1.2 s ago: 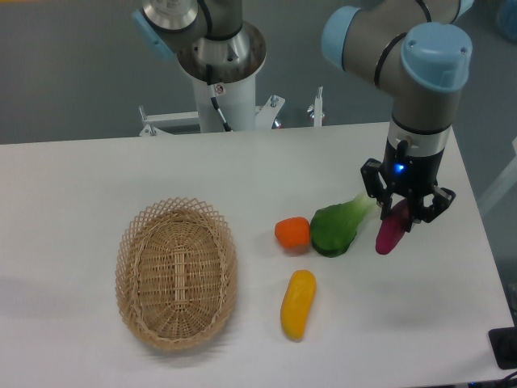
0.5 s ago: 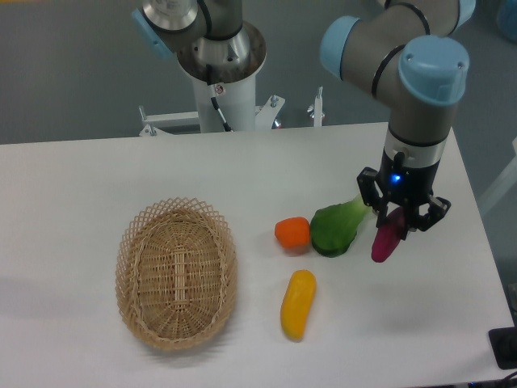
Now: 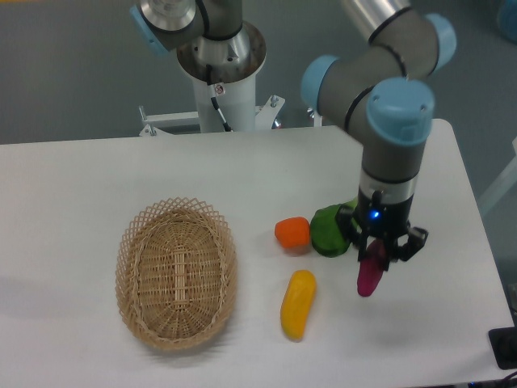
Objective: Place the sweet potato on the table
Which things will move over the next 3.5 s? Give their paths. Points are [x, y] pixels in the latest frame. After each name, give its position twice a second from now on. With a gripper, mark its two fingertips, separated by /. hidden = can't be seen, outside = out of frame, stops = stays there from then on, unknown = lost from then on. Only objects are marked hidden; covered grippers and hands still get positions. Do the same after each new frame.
purple sweet potato: [372, 268] [376, 288] [380, 308] [375, 304] [371, 300] [368, 297] stops
gripper: [381, 263]/[367, 258] [388, 296]/[375, 292] [391, 305]/[379, 300] [384, 300]/[371, 295] [397, 303]/[355, 285] [417, 290]/[367, 276] [425, 236]/[374, 216] [439, 201]/[393, 176]

